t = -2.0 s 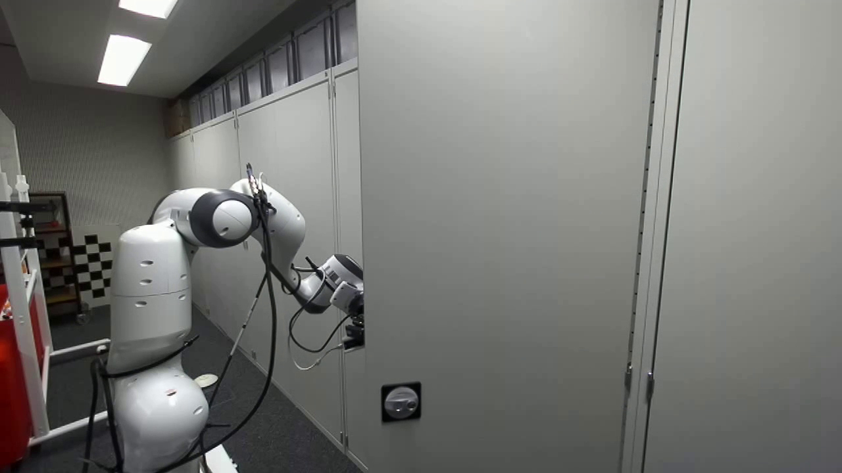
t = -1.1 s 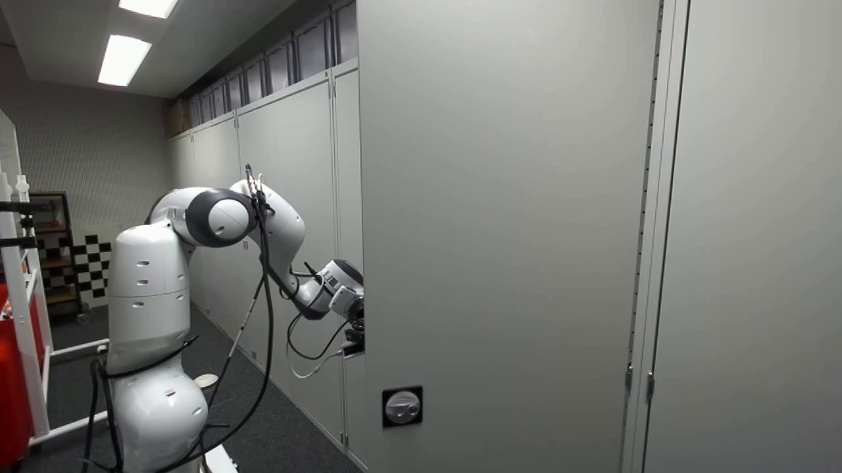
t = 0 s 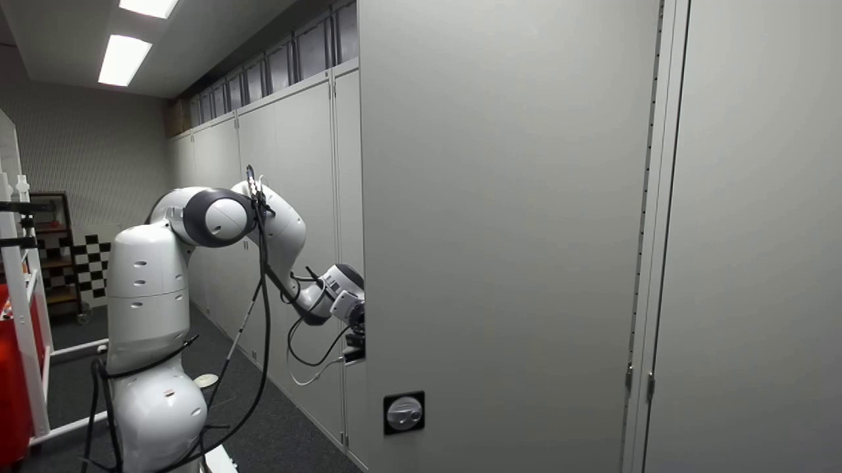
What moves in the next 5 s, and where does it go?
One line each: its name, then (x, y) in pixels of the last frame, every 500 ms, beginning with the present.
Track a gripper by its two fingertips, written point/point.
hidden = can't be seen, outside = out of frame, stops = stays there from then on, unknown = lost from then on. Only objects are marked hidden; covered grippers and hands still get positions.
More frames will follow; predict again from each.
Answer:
gripper: (383, 349)/(383, 349) (384, 353)/(384, 353) (385, 358)/(386, 358) (387, 362)/(388, 362) stops

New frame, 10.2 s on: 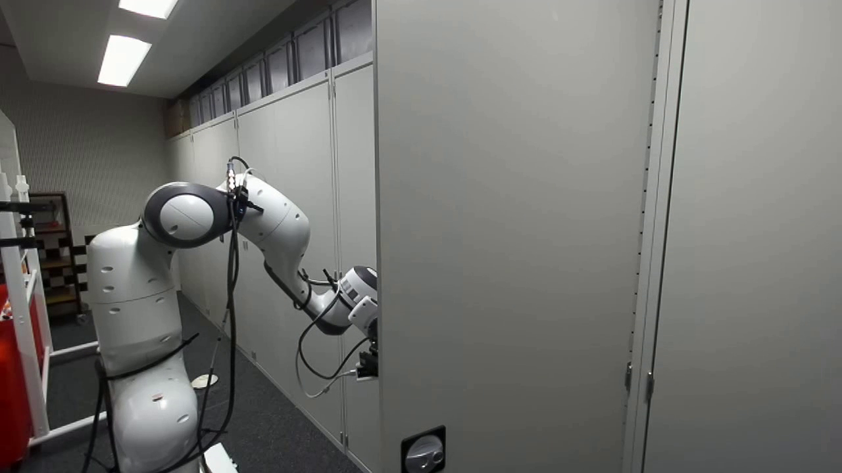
gripper: (399, 382)/(399, 382) (405, 390)/(405, 390) (421, 386)/(421, 386) (439, 380)/(439, 380) (444, 382)/(445, 382) (449, 385)/(449, 385) stops

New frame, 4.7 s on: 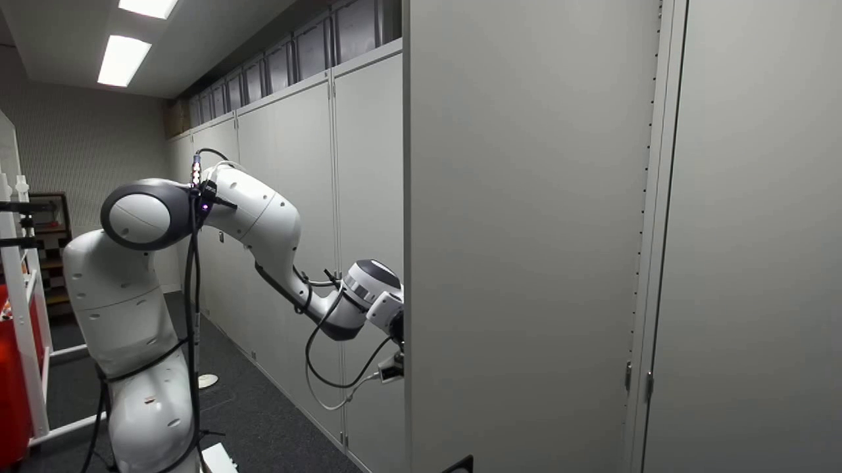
gripper: (452, 386)/(452, 385) (451, 377)/(452, 377) (450, 367)/(450, 367) (447, 357)/(447, 357) (438, 348)/(438, 348) (423, 347)/(423, 347) (409, 349)/(409, 349) (390, 348)/(391, 348) (376, 352)/(376, 351) (367, 350)/(367, 350) (356, 350)/(357, 350)

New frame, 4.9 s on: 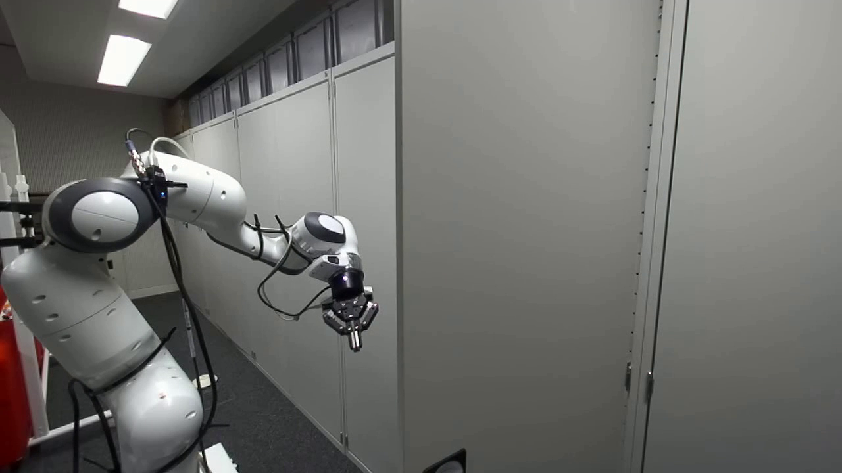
gripper: (359, 350)/(359, 350) (351, 350)/(351, 350) (340, 350)/(341, 350) (336, 348)/(336, 348) (336, 345)/(336, 345) (336, 342)/(336, 342) (335, 341)/(335, 341) (335, 341)/(335, 341) (331, 341)/(338, 342) (323, 330)/(345, 335) (329, 316)/(355, 323)

